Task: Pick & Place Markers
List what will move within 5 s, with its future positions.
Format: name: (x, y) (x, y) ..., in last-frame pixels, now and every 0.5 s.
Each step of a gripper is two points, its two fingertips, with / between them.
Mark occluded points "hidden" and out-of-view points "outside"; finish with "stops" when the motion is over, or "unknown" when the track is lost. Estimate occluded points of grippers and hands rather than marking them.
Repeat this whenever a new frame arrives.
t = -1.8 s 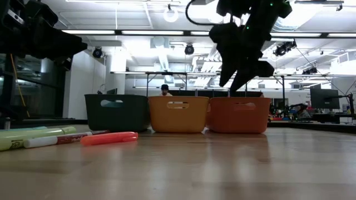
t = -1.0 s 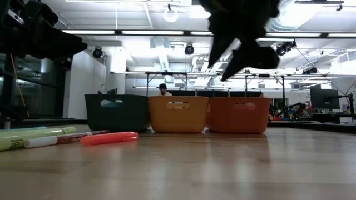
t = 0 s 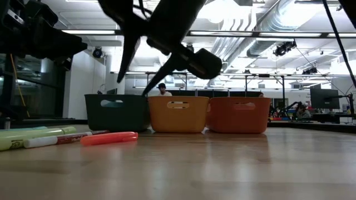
orange highlighter: (109, 138) (109, 138) (109, 138) (109, 138) (109, 138) (106, 138) (91, 137) (85, 137) stops
robot's right gripper: (118, 79)/(139, 92) (117, 93)/(138, 105) (94, 89)/(114, 104) (102, 108)/(121, 122) (103, 112)/(123, 125) (87, 124)/(106, 138) (86, 145)/(106, 158) (94, 145)/(114, 156) (94, 136)/(117, 146) (154, 99)/(176, 105) (197, 86)/(212, 100)

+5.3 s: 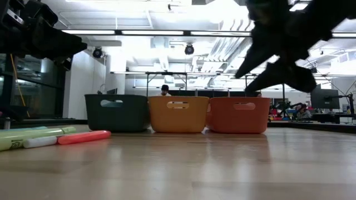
robot's left gripper: (84, 48)/(80, 43) (84, 48)/(80, 43) (84, 48)/(80, 43) (84, 48)/(80, 43) (84, 48)/(80, 43) (84, 48)/(80, 43) (84, 48)/(80, 43) (84, 48)/(80, 43) (84, 48)/(80, 43) (85, 47)/(81, 42) (74, 62)/(73, 55)
robot's right gripper: (234, 78)/(243, 91) (270, 85)/(274, 94) (278, 74)/(275, 80) (275, 76)/(272, 78) (287, 75)/(277, 78) (301, 52)/(287, 54) (293, 44)/(282, 46) stops

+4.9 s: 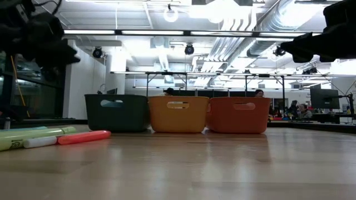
robot's left gripper: (77, 58)/(75, 52) (74, 70)/(76, 64) (73, 79)/(79, 74) (40, 83)/(49, 80) (10, 91)/(20, 90) (29, 89)/(39, 86) (12, 100)/(27, 99) outside/(10, 111) outside/(14, 118) outside/(15, 130) outside/(2, 131)

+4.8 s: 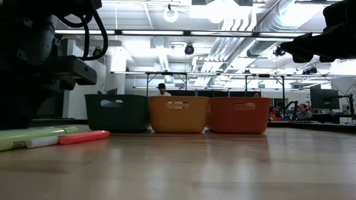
magenta marker: hidden hidden (29, 115) (11, 125) (6, 127) (9, 127) (12, 127) (13, 127) (11, 127) (8, 127) (8, 127)
robot's left gripper: outside/(6, 131) outside/(1, 131) (2, 111)/(4, 111) (45, 66)/(45, 66) (47, 64)/(47, 64) (25, 90)/(31, 90) (6, 91)/(26, 96) outside/(18, 100) outside/(0, 113) outside/(7, 115) (5, 114)/(30, 117)

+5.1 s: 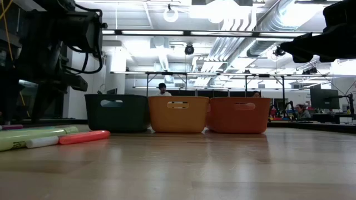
dark green basket: (118, 113) (118, 113) (132, 109) (137, 113) stops
mustard yellow basket: (179, 114) (179, 114) (192, 114) stops
red-orange basket: (238, 115) (238, 115) (249, 115) (252, 116) stops
robot's left gripper: (4, 113)/(30, 116) (6, 87)/(29, 96) (34, 111)/(58, 118) (33, 104)/(56, 110) (48, 67)/(68, 73) (84, 72)/(102, 73) (41, 77)/(63, 87) (40, 85)/(61, 93) outside/(17, 115) outside/(14, 122) outside/(25, 126)

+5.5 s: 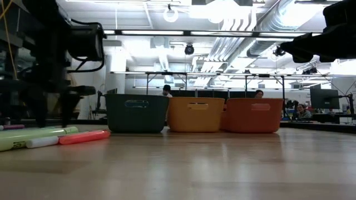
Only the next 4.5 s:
robot's left gripper: (37, 125)/(57, 125) (41, 123)/(62, 122) (19, 118)/(41, 120) (23, 118)/(43, 120) (20, 118)/(37, 120) (41, 119)/(53, 121) (51, 119)/(51, 119) (36, 98)/(36, 98) (5, 97)/(5, 97) outside

